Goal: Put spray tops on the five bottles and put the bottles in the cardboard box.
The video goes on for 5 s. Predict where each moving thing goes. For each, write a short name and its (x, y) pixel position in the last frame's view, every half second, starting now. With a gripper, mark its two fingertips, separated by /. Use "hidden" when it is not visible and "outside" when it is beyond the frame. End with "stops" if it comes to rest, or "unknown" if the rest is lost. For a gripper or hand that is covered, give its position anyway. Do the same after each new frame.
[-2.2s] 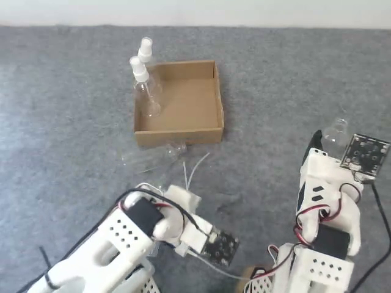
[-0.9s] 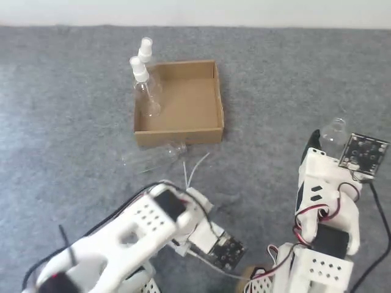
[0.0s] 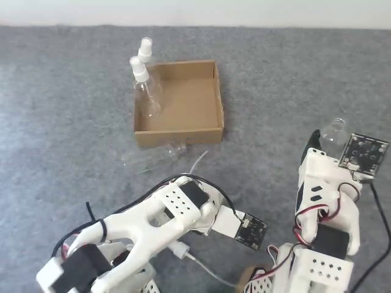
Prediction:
clear plastic bottle: (332, 142) (333, 142) (337, 143) (340, 143) (340, 143) (340, 143) (340, 143) (336, 143) (319, 142) (297, 143) (275, 144)
white spray top with tube: (183, 193) (185, 193) (185, 193) (185, 193) hidden hidden hidden hidden hidden hidden (172, 112)
left gripper: (179, 200)/(170, 223) (178, 202)/(174, 220) (177, 204)/(175, 215) (179, 202)/(178, 211) (184, 193)/(183, 202) (188, 179)/(188, 188) (187, 149)/(189, 158) (187, 127)/(191, 135) (187, 109)/(196, 115) (181, 101)/(193, 107) (173, 96)/(188, 102)
right gripper: (318, 129)/(351, 136) (319, 129)/(351, 136) (323, 130)/(355, 137) (326, 129)/(357, 137) (326, 129)/(357, 137) (326, 129)/(357, 137) (326, 129)/(357, 137) (323, 130)/(354, 137) (304, 130)/(336, 135) (282, 134)/(314, 135) (258, 137)/(290, 136)

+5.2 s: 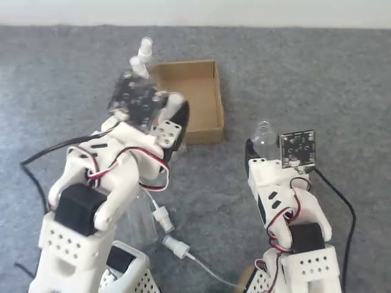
clear plastic bottle: (266, 145) (245, 151) (224, 158) (208, 168) (201, 172) (195, 175) stops
white spray top with tube: (172, 112) (149, 115) (126, 119) (121, 130) (128, 131) (135, 132) (138, 132) (142, 134) (146, 136) (153, 140) (163, 144)
left gripper: (170, 95)/(186, 100) (139, 97)/(157, 97) (110, 101)/(129, 95) (101, 113)/(121, 110) (108, 113)/(128, 112) (115, 113)/(134, 113) (118, 114)/(137, 114) (124, 115)/(143, 115) (128, 116)/(147, 116) (137, 120)/(155, 120) (147, 125)/(165, 125)
right gripper: (249, 139)/(281, 136) (227, 147)/(256, 139) (205, 156)/(231, 143) (190, 170)/(213, 151) (183, 173)/(205, 153) (176, 176)/(197, 155) (173, 177)/(194, 156) stops

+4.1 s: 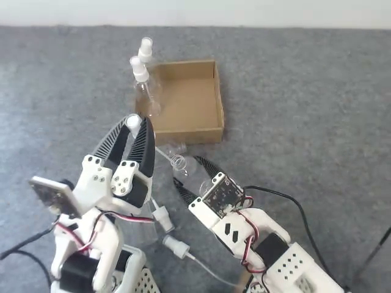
white spray top with tube: (146, 136) (155, 140) (164, 145) (170, 153) (175, 161) (175, 161) (175, 161) (176, 153) (177, 151) (182, 151) (184, 152)
left gripper: (128, 116)/(147, 117) (139, 121)/(157, 121) (149, 126)/(167, 126) (155, 128)/(173, 130) (161, 131)/(179, 135) (142, 127)/(161, 126) (109, 121)/(127, 117) (112, 124)/(129, 120) (141, 129)/(158, 129) (150, 131)/(168, 133) (155, 132)/(172, 135)
right gripper: (173, 177)/(194, 156) (173, 177)/(194, 156) (172, 177)/(194, 156) (172, 177)/(194, 156) (172, 178)/(194, 156) (172, 177)/(194, 156) (172, 177)/(194, 156) (169, 169)/(192, 149) (168, 168)/(191, 148) (171, 167)/(194, 147) (172, 167)/(196, 146)

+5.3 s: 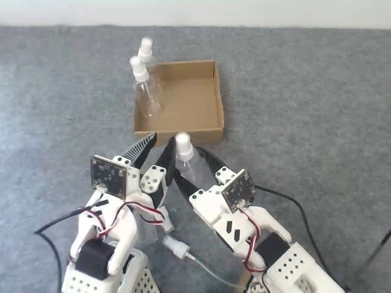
clear plastic bottle: (192, 172) (191, 171) (190, 169) (185, 168) (184, 169) (186, 170) (187, 168) (186, 152) (185, 135) (174, 120) (157, 109)
white spray top with tube: (186, 153) (188, 154) (189, 156) (187, 158) (185, 159) (186, 160) (186, 158) (188, 141) (189, 124) (176, 108) (156, 94)
left gripper: (156, 132)/(173, 136) (159, 133)/(177, 137) (162, 134)/(179, 138) (147, 132)/(164, 134) (120, 135)/(137, 134) (92, 142)/(109, 139) (70, 148)/(86, 142) stops
right gripper: (172, 167)/(196, 146) (173, 168)/(197, 146) (174, 170)/(197, 147) (171, 170)/(195, 149) (170, 170)/(194, 150) (170, 172)/(194, 152) (171, 170)/(195, 150) (169, 154)/(198, 133) (167, 138)/(202, 117) (155, 121)/(189, 101) (138, 108)/(168, 88)

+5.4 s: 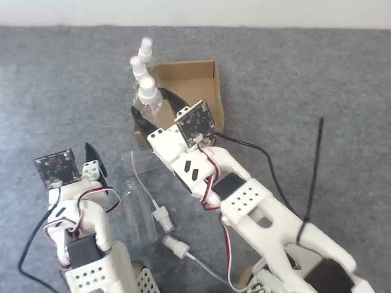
clear plastic bottle: (150, 107) (151, 109) (153, 110) (150, 114) (147, 119) (146, 120) (146, 120) (146, 119) stops
white spray top with tube: (148, 94) (149, 95) (150, 96) (146, 100) (142, 105) (141, 106) (141, 106) (141, 103) (141, 98) stops
right gripper: (131, 107)/(159, 88) (134, 107)/(160, 90) (137, 108)/(161, 93) (134, 111)/(158, 97) (131, 115)/(154, 101) (131, 117)/(154, 102) (131, 118)/(154, 102) (131, 118)/(157, 100) (131, 118)/(161, 98) (134, 123)/(166, 104) (137, 132)/(169, 114)

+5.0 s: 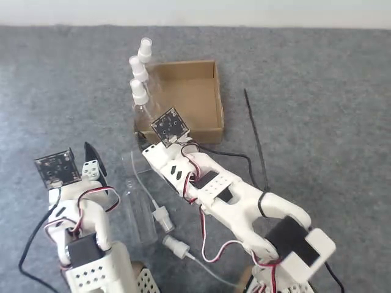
right gripper: (137, 132)/(169, 114) (136, 141)/(167, 124) (128, 147)/(162, 136) (131, 151)/(164, 145) (132, 150)/(164, 149) (130, 144)/(159, 147) (134, 143)/(160, 148) (139, 145)/(164, 152) (138, 146)/(162, 154) (138, 150)/(162, 157) (142, 156)/(166, 164)

